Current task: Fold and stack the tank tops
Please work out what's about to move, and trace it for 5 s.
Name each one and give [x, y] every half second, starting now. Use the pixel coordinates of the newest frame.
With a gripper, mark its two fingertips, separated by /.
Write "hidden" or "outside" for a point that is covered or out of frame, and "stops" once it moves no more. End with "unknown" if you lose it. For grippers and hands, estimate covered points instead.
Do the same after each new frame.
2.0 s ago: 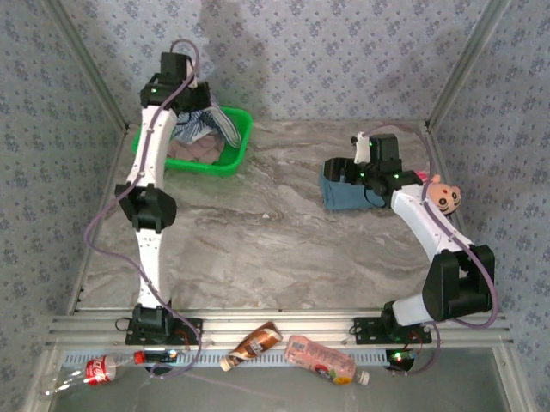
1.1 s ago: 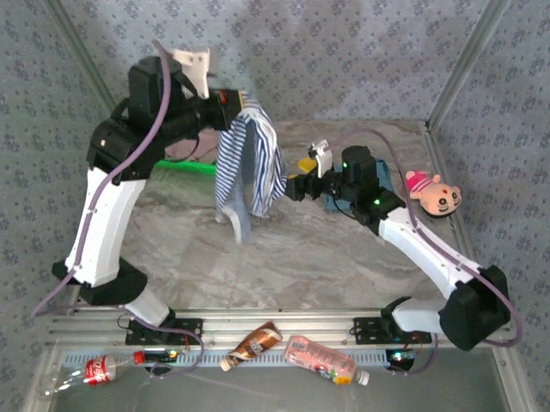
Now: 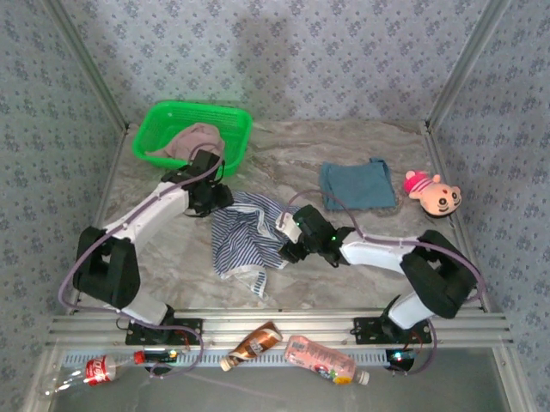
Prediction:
blue and white striped tank top: [251, 237] [251, 238] [255, 236] [258, 233] [260, 229] [260, 206] [256, 152] [259, 159] [262, 172] [268, 149] [287, 146]
robot's left gripper: [213, 207]/[227, 202] [213, 220]/[228, 214] [205, 208]/[220, 202] [215, 206]/[228, 198] [230, 195]/[231, 195] [216, 136]/[216, 136] [224, 73]/[224, 73] [228, 156]/[228, 156] [194, 123]/[194, 123] [236, 61]/[236, 61] [236, 97]/[236, 97]
robot's right gripper: [282, 248]/[293, 232] [286, 234]/[290, 229] [295, 216]/[296, 215] [307, 226]/[307, 225] [309, 224]/[310, 223] [317, 157]/[318, 157] [327, 95]/[327, 94] [324, 167]/[325, 166] [329, 137]/[329, 137] [335, 76]/[336, 75] [307, 150]/[308, 149]

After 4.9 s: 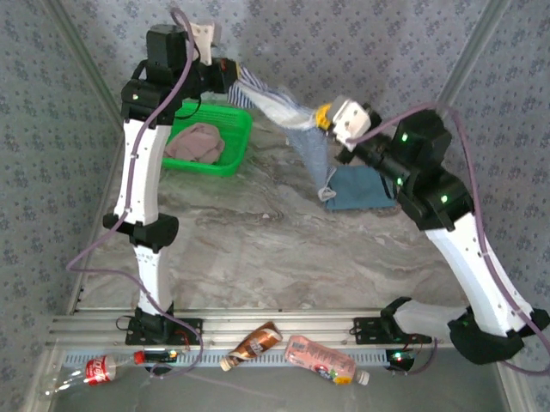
blue and white striped tank top: [295, 128] [255, 216] [239, 230] [235, 241] [234, 241] [231, 237] [236, 226] [247, 226] [251, 226] [251, 227] [252, 219]
robot's left gripper: [236, 68]/[236, 68] [198, 210]/[200, 210] [164, 230]/[176, 228] [194, 233]/[210, 227] [197, 249]/[212, 242] [191, 243]/[205, 238] [187, 222]/[202, 220] [184, 233]/[202, 228] [175, 288]/[191, 277] [181, 300]/[190, 293] [181, 269]/[181, 269]
robot's right gripper: [318, 113]/[319, 112] [269, 267]/[269, 266] [239, 290]/[239, 286] [275, 228]/[284, 217] [303, 214]/[316, 211] [310, 215]/[312, 215] [334, 214]/[334, 214] [340, 225]/[340, 225] [345, 225]/[345, 225] [347, 224]/[347, 224] [346, 216]/[347, 216]

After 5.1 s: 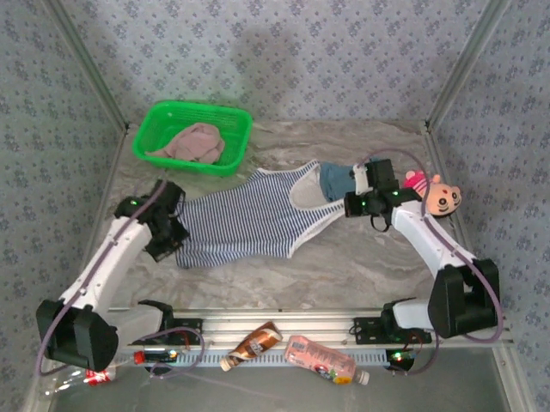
blue and white striped tank top: [253, 216] [247, 167] [235, 149] [240, 179] [247, 212] [251, 226] [253, 237] [253, 237] [252, 236] stops
robot's left gripper: [174, 250]/[174, 250] [113, 151]/[113, 151] [109, 105]/[109, 105] [127, 177]/[127, 177] [160, 271]/[160, 271] [167, 284]/[169, 283] [174, 293]/[178, 291] [184, 277]/[196, 269] [184, 263]/[195, 257] [182, 250]/[194, 244] [177, 283]/[190, 274]
robot's right gripper: [348, 204]/[348, 204] [365, 125]/[366, 125] [352, 94]/[352, 94] [348, 167]/[348, 167] [346, 235]/[346, 235] [354, 240]/[354, 240] [357, 247]/[365, 248] [309, 234]/[318, 228] [288, 267]/[290, 256] [292, 277]/[293, 263] [292, 293]/[291, 279]

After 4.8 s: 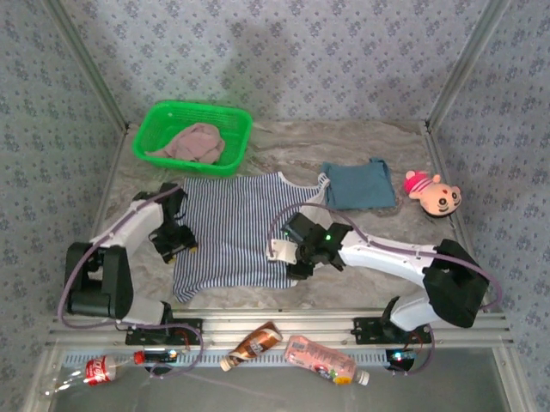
robot's left gripper: [176, 260]/[190, 252] [177, 296]/[187, 287] [175, 304]/[185, 293] [183, 303]/[188, 298] [181, 290]/[181, 290] [176, 271]/[176, 271] [179, 257]/[180, 256] [176, 251]/[182, 248] [165, 249]/[180, 241] [171, 269]/[185, 261] [172, 261]/[176, 259]
robot's right gripper: [289, 272]/[290, 258] [292, 294]/[291, 280] [290, 283]/[290, 281] [294, 283]/[294, 282] [291, 284]/[291, 283] [291, 277]/[291, 276] [290, 256]/[291, 256] [287, 245]/[288, 242] [291, 236]/[294, 230] [292, 231]/[297, 224] [282, 255]/[287, 247]

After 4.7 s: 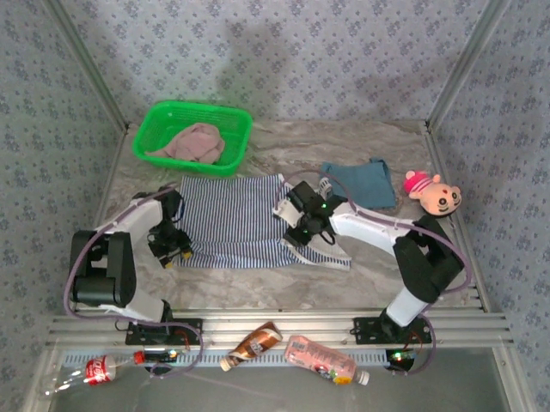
robot's left gripper: [172, 265]/[184, 259] [171, 261]/[172, 260] [164, 257]/[164, 257] [161, 267]/[162, 267] [153, 269]/[167, 263] [183, 259]/[199, 250] [181, 265]/[196, 256] [177, 266]/[193, 257] [170, 255]/[186, 247] [165, 257]/[181, 250] [161, 259]/[177, 252]
robot's right gripper: [291, 238]/[296, 231] [280, 259]/[285, 252] [284, 260]/[288, 256] [289, 258]/[294, 254] [302, 253]/[309, 250] [337, 262]/[351, 261] [338, 270]/[351, 271] [340, 267]/[343, 267] [337, 254]/[340, 256] [340, 247]/[345, 251] [345, 242]/[352, 248]

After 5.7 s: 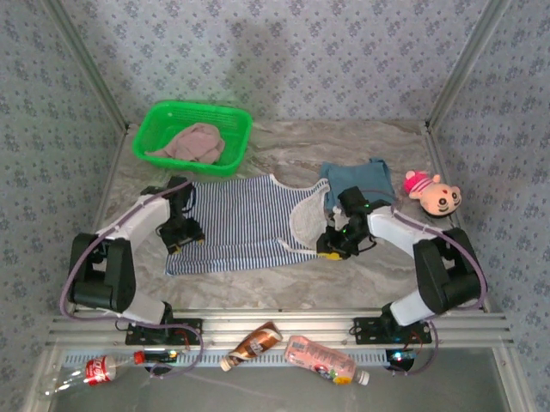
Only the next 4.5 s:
blue and white striped tank top: [247, 225] [252, 228] [258, 231] [260, 232] [259, 237] [257, 241] [254, 246] [247, 245] stops
robot's left gripper: [180, 250]/[197, 242] [177, 248]/[193, 242] [170, 254]/[186, 247] [176, 252]/[189, 247] [182, 260]/[186, 259] [173, 273]/[179, 270] [179, 233]/[188, 228] [176, 226]/[184, 222] [157, 224]/[171, 217] [159, 208]/[172, 201]
robot's right gripper: [319, 253]/[327, 256] [319, 243]/[325, 245] [329, 254]/[335, 256] [326, 249]/[333, 251] [309, 246]/[316, 246] [307, 263]/[315, 263] [294, 234]/[302, 233] [279, 214]/[288, 213] [267, 200]/[277, 198] [259, 194]/[270, 191]

